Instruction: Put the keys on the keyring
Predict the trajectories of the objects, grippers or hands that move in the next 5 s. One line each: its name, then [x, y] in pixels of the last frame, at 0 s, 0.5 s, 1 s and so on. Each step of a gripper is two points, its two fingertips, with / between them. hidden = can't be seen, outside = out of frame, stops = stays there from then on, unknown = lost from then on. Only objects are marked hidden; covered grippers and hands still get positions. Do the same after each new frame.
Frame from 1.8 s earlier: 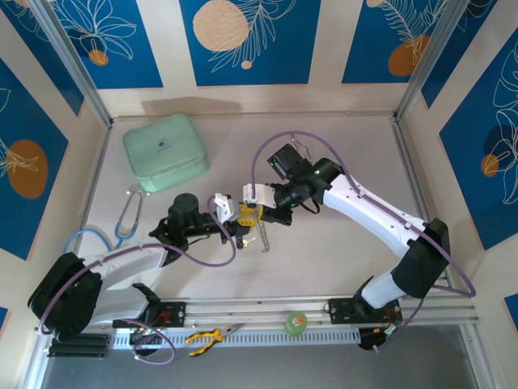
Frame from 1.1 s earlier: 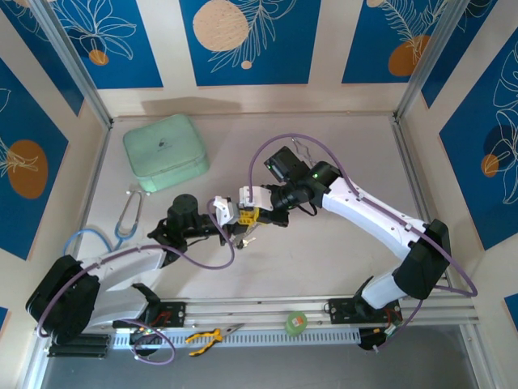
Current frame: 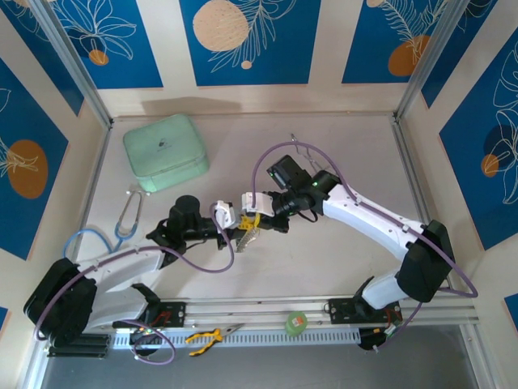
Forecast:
metal keyring plate with small rings: [250, 235] [262, 231] [251, 239] [249, 241] [250, 241] [252, 244] [252, 241] stops
robot's left gripper: [253, 225]/[253, 225] [247, 221]/[251, 236] [250, 225]/[252, 230] [252, 229]/[252, 230] [251, 230]/[252, 231] [252, 230]/[252, 231] [251, 230]/[252, 230] [248, 227]/[250, 234] stops

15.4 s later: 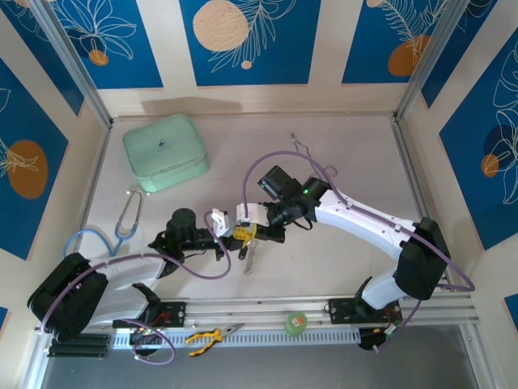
robot's right gripper: [255, 235]/[255, 235] [256, 236]/[256, 231] [259, 236]/[260, 228] [255, 232]/[255, 232] [253, 229]/[253, 228] [256, 232]/[256, 232] [256, 232]/[256, 232] [256, 230]/[256, 230] [256, 231]/[256, 231] [262, 230]/[262, 223] [259, 226]/[259, 224]

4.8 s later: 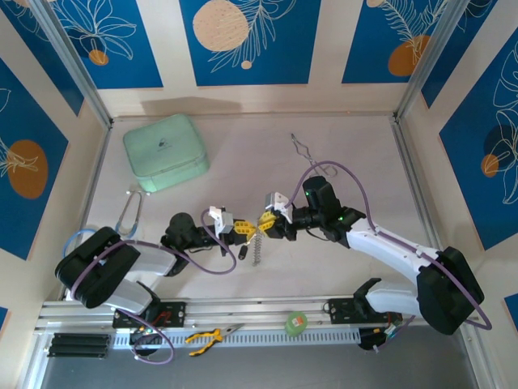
robot's right gripper: [260, 227]/[260, 222] [258, 226]/[258, 226] [257, 227]/[257, 227] [256, 231]/[256, 231] [261, 233]/[261, 226] [258, 229]/[258, 229] [259, 229]/[259, 229] [258, 232]/[258, 232] [258, 233]/[258, 233] [260, 236]/[260, 231] [257, 235]/[257, 234]

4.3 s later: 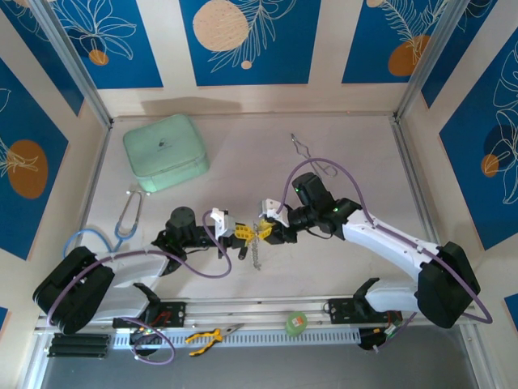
metal keyring plate with small rings: [255, 246] [255, 246] [255, 247] [255, 247] [250, 247] [255, 252] [253, 250] [256, 243] [267, 241] stops
robot's left gripper: [254, 235]/[254, 235] [255, 234]/[255, 235] [250, 230]/[251, 237] [248, 234]/[249, 241] [250, 237]/[250, 238] [250, 239]/[250, 240] [250, 239]/[250, 240] [231, 213]/[241, 231] [218, 230]/[231, 233] [237, 239]/[246, 242] [240, 242]/[248, 244]
robot's right gripper: [260, 236]/[260, 230] [258, 235]/[258, 233] [258, 234]/[258, 234] [257, 236]/[257, 236] [255, 236]/[255, 236] [253, 238]/[253, 236] [254, 238]/[254, 238] [261, 232]/[261, 232] [271, 230]/[271, 230] stops

